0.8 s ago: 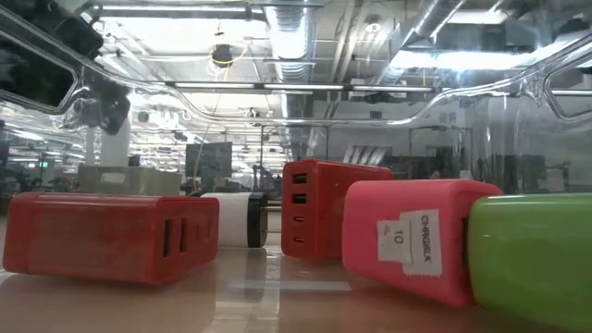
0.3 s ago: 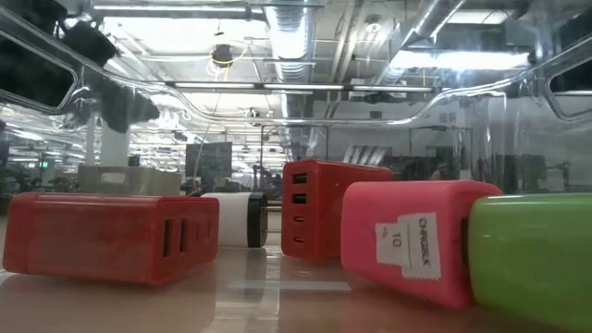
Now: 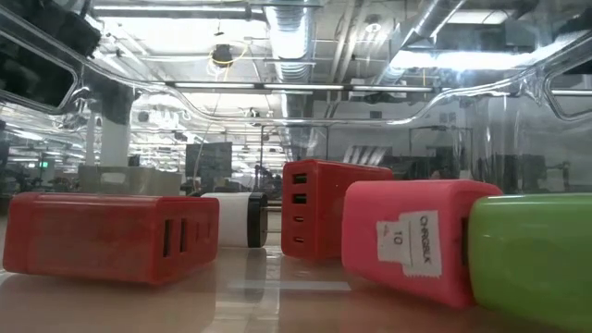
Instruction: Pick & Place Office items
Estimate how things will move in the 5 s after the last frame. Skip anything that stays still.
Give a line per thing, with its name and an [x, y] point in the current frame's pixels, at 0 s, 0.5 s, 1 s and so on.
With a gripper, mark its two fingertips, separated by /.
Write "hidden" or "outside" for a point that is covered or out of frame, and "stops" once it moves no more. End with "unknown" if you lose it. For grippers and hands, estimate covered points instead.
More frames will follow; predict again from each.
robot's left gripper: [140, 100]/[120, 89] [149, 91]/[133, 83] [163, 115]/[154, 110] stops
robot's right gripper: [589, 29]/[543, 74] outside outside [500, 49]/[493, 59] [349, 25]/[341, 51] [448, 83]/[424, 97] [476, 75]/[451, 88] [483, 67]/[459, 88] stops

